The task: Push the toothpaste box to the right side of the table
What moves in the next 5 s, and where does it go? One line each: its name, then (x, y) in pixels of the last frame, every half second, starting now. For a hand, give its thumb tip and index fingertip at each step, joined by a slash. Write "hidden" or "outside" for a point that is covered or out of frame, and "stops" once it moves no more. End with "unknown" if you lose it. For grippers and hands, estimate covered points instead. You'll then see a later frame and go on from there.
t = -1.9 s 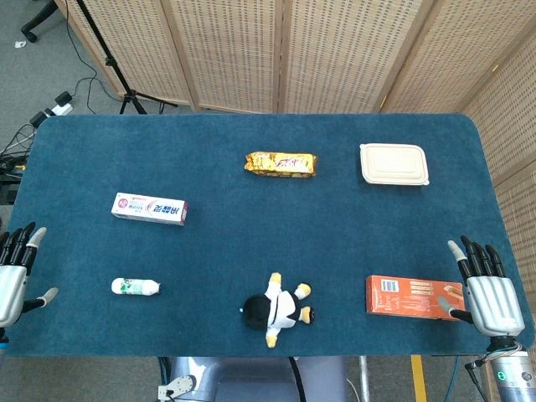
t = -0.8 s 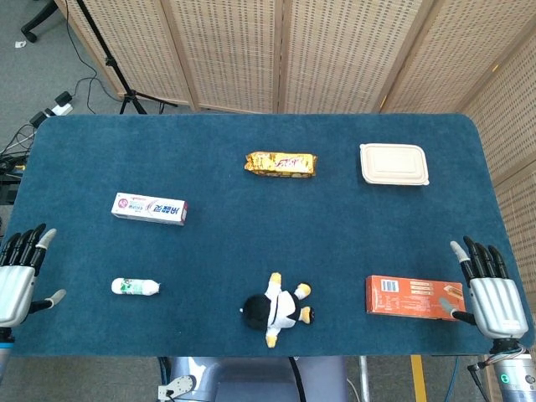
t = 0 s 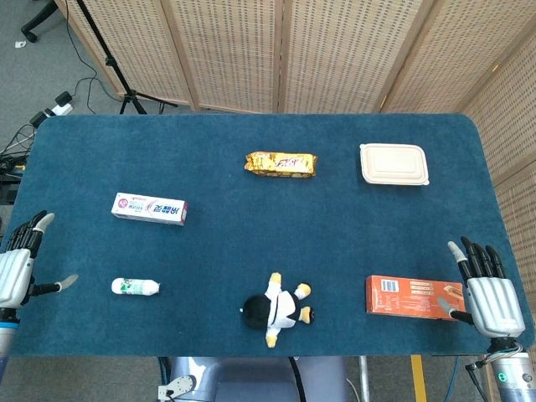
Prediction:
white toothpaste box: (149, 209) (149, 209) (149, 209) (149, 209) (149, 209) (149, 209) (157, 210) (172, 211) (191, 212) (206, 213) (219, 212)
left robot hand: (76, 276)/(53, 215) (85, 261)/(59, 203) (99, 240)/(80, 193) (109, 235)/(92, 192) (115, 234)/(99, 194) (124, 233)/(109, 194) (136, 239)/(124, 198) (150, 242)/(141, 201) (168, 247)/(160, 204) (181, 249)/(175, 204) (195, 248)/(189, 203)
right robot hand: (439, 298)/(450, 243) (436, 300)/(446, 245) (435, 301)/(443, 245) (430, 301)/(439, 246) (426, 301)/(433, 247) (425, 301)/(431, 247) (423, 303)/(427, 249) stops

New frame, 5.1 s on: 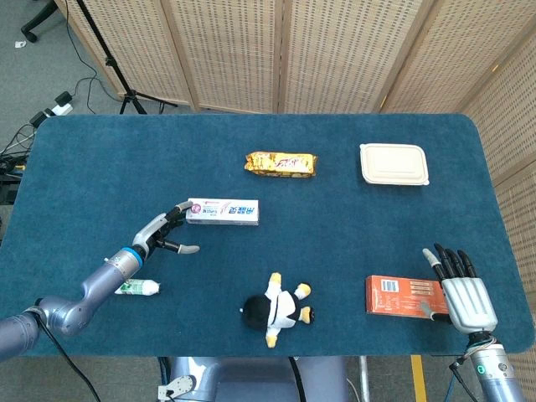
white toothpaste box: (222, 212) (237, 210) (250, 209) (265, 207) (278, 206) (290, 205) (301, 204) (307, 203) stops
left robot hand: (198, 248)/(192, 203) (212, 247)/(207, 202) (225, 245)/(220, 201) (241, 247)/(237, 200) (255, 246)/(250, 199) (268, 247)/(264, 198) (281, 248)/(277, 200) (285, 248)/(281, 198) (267, 246)/(263, 193) (209, 221)/(201, 163) (133, 238)/(121, 179)
right robot hand: (421, 303)/(425, 250) (423, 302)/(426, 250) (424, 302)/(428, 250) (425, 302)/(430, 249) (427, 303)/(432, 249) (428, 303)/(434, 249) (431, 302)/(437, 249) (432, 303)/(439, 249) (431, 303)/(438, 249) (426, 302)/(432, 249) (423, 301)/(427, 250)

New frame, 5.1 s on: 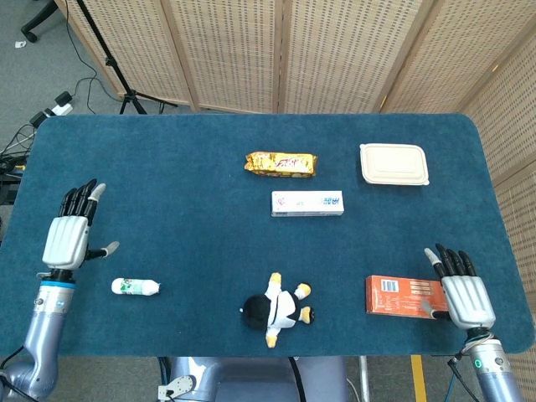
left robot hand: (117, 244)/(104, 185) (107, 265)/(92, 208) (104, 261)/(87, 204) (106, 260)/(88, 203) (105, 258)/(86, 201) (109, 260)/(91, 203) (109, 260)/(92, 203) (111, 261)/(94, 204) (112, 262)/(97, 205) (114, 263)/(99, 207) (116, 264)/(102, 207)
right robot hand: (422, 301)/(426, 250) (422, 285)/(423, 232) (402, 257)/(384, 209) (358, 243)/(327, 203) (323, 241)/(290, 211) (301, 233)/(269, 204) (291, 231)/(261, 203) (285, 232)/(254, 204) (282, 229)/(252, 202) (288, 223)/(261, 195) (295, 220)/(270, 191)

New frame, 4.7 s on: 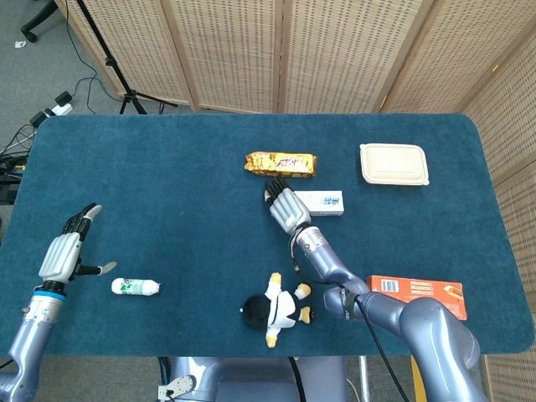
white toothpaste box: (307, 203) (313, 203) (321, 205) (334, 206) (347, 207) (359, 210) (372, 215) (384, 220) (395, 225) (402, 228) (402, 228)
right robot hand: (291, 220)/(265, 192) (298, 219)/(272, 190) (305, 219)/(281, 191) (317, 218)/(296, 188) (330, 218)/(310, 187) (343, 218)/(323, 187) (354, 224)/(335, 193) (365, 231)/(346, 199) (374, 235)/(356, 202) (374, 234)/(353, 198) (365, 225)/(349, 173)

